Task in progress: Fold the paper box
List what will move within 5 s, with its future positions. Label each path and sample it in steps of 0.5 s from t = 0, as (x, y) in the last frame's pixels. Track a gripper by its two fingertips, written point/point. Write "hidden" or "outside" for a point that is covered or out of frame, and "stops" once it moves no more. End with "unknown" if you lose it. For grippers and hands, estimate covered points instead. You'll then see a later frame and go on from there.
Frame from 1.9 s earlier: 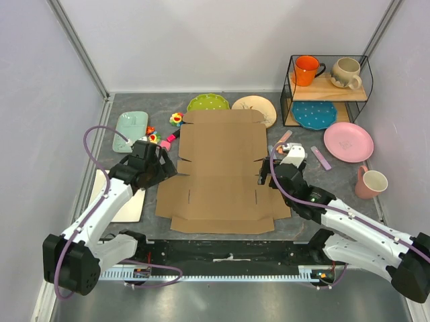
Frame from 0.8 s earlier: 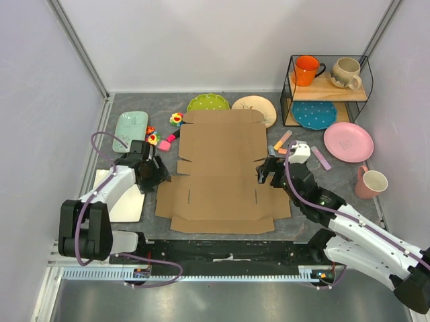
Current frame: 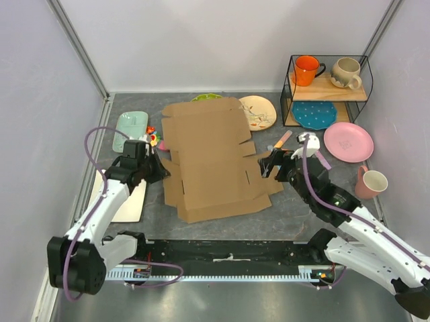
flat brown cardboard box: (215, 161) (240, 148) (243, 140) (251, 138) (269, 159) (265, 177) (261, 180) (261, 180) (261, 180) (247, 156) (258, 151)
robot's left gripper: (169, 174)/(169, 174) (200, 148)/(200, 148) (204, 124)/(204, 124) (220, 129)/(220, 129) (222, 143)/(223, 144) (182, 141)/(199, 137) (200, 218)/(217, 208) (216, 219)/(227, 208) (226, 211)/(226, 211) (221, 170)/(221, 170) (239, 149)/(239, 149)
robot's right gripper: (260, 159)/(282, 160) (274, 142)/(296, 142) (279, 149)/(302, 147) (282, 148)/(305, 143) (287, 151)/(310, 146) (282, 158)/(305, 154) (270, 163)/(292, 159) (272, 165)/(294, 161) (266, 167)/(288, 163) (274, 152)/(297, 147) (274, 151)/(295, 143)

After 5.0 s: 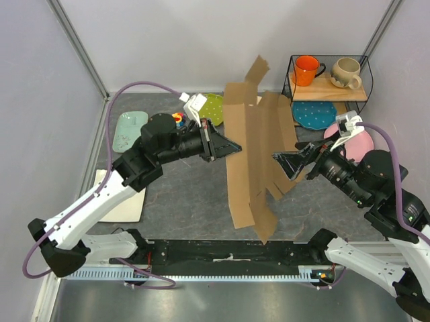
flat brown cardboard box: (259, 150) (257, 161) (254, 170) (253, 174) (253, 174) (255, 171) (249, 161) (242, 151) (241, 149) (246, 152) (248, 148)
robot's left gripper: (241, 147)/(241, 147) (216, 140)/(216, 140) (187, 140)/(198, 132) (194, 218)/(208, 205) (193, 213)/(200, 201) (201, 195)/(201, 195) (184, 147)/(185, 147) (179, 174)/(191, 161) (201, 209)/(211, 194) (203, 190)/(205, 187) (213, 161)/(213, 161)
robot's right gripper: (274, 152)/(295, 143) (272, 155)/(292, 146) (266, 159)/(287, 150) (260, 164)/(280, 156) (259, 168)/(279, 160) (259, 168)/(279, 161) (260, 168)/(281, 161) (260, 168)/(281, 161) (252, 170)/(272, 163) (254, 172)/(273, 165) (260, 168)/(281, 161)

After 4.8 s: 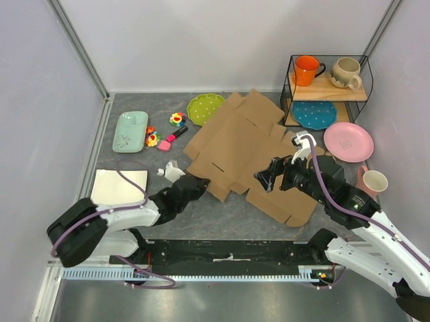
flat brown cardboard box: (254, 157) (237, 134) (228, 121) (228, 127) (224, 134) (223, 134) (223, 137) (224, 141) (228, 160) (233, 181) (232, 186)
blue highlighter: hidden hidden (274, 162) hidden hidden hidden hidden hidden hidden hidden (277, 174)
robot's left gripper: (208, 180)/(208, 180) (196, 126)/(196, 126) (183, 146)/(183, 146) (174, 145)/(175, 144) (160, 161)/(175, 150) (203, 188)/(215, 176) (214, 171)/(219, 164) (212, 169)/(212, 169) (203, 172)/(203, 172) (185, 193)/(201, 188) (169, 159)/(187, 151)
robot's right gripper: (256, 173)/(276, 166) (265, 162)/(285, 155) (262, 170)/(282, 163) (258, 182)/(279, 179) (255, 176)/(276, 174) (254, 175)/(275, 172) (259, 171)/(280, 168) (260, 168)/(281, 165) (264, 167)/(284, 162) (261, 171)/(282, 166) (259, 169)/(281, 164)

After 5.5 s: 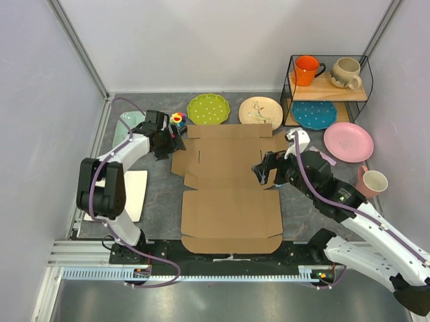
flat brown cardboard box: (232, 186) (232, 187) (230, 189) (228, 193) (230, 197) (231, 196) (233, 195) (233, 196) (232, 198) (229, 198) (226, 198)
blue highlighter: (277, 174) (277, 176) (278, 183) hidden hidden hidden hidden hidden hidden hidden hidden
robot's left gripper: (169, 157)/(185, 149) (180, 161)/(181, 160) (184, 157)/(184, 157) (184, 156)/(184, 156) (189, 155)/(189, 155) (193, 159)/(193, 159) (194, 161)/(194, 161) (193, 161)/(193, 161) (193, 162)/(193, 162) (187, 158)/(195, 162) (176, 157)/(193, 163)
robot's right gripper: (254, 167)/(275, 162) (249, 165)/(270, 160) (246, 156)/(267, 152) (235, 140)/(258, 133) (225, 131)/(245, 119) (230, 144)/(248, 131) (232, 132)/(251, 120) (227, 139)/(242, 126) (230, 138)/(237, 133) (235, 142)/(235, 142) (235, 138)/(235, 138)

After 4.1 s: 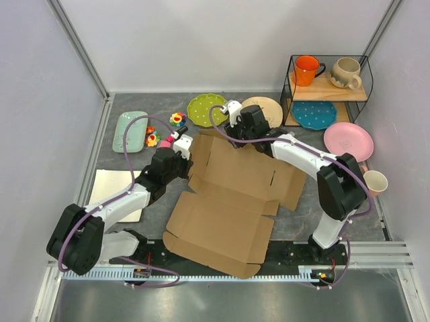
flat brown cardboard box: (232, 198) (229, 198) (225, 198) (221, 199) (222, 200) (219, 199) (216, 198) (217, 200) (218, 203) (220, 205) (220, 207)
robot's left gripper: (192, 162)/(192, 162) (183, 156)/(198, 162) (174, 154)/(192, 158) (165, 134)/(185, 136) (181, 127)/(199, 129) (184, 120)/(201, 123) (192, 114)/(208, 118) (207, 122)/(213, 125) (218, 146)/(223, 149) (189, 139)/(195, 141) (180, 179)/(193, 175)
robot's right gripper: (230, 139)/(235, 135) (237, 141)/(237, 141) (232, 139)/(232, 139) (228, 140)/(228, 140) (232, 144)/(232, 144) (232, 141)/(232, 141) (233, 139)/(233, 139) (231, 142)/(231, 142) (232, 145)/(232, 145) (236, 147)/(236, 147) (233, 150)/(233, 150)

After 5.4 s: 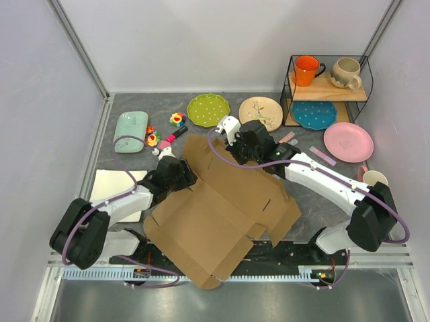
flat brown cardboard box: (220, 208) (224, 211) (225, 214) (224, 217) (225, 219) (227, 220) (232, 225) (231, 229) (229, 232) (231, 218) (233, 200)
robot's left gripper: (183, 181)/(196, 177) (200, 183)/(204, 183) (200, 188)/(208, 190) (179, 161)/(195, 163) (167, 161)/(184, 160) (191, 164)/(191, 164) (200, 176)/(200, 176) (201, 172)/(202, 172) (197, 176)/(198, 176) (202, 150)/(203, 150) (203, 154)/(204, 154)
robot's right gripper: (232, 151)/(232, 151) (232, 152)/(232, 152) (231, 155)/(231, 155) (232, 157)/(232, 157) (229, 162)/(229, 162) (231, 162)/(231, 162) (237, 163)/(237, 163) (240, 170)/(240, 170) (241, 178)/(241, 178) (239, 139)/(239, 139) (239, 148)/(239, 148)

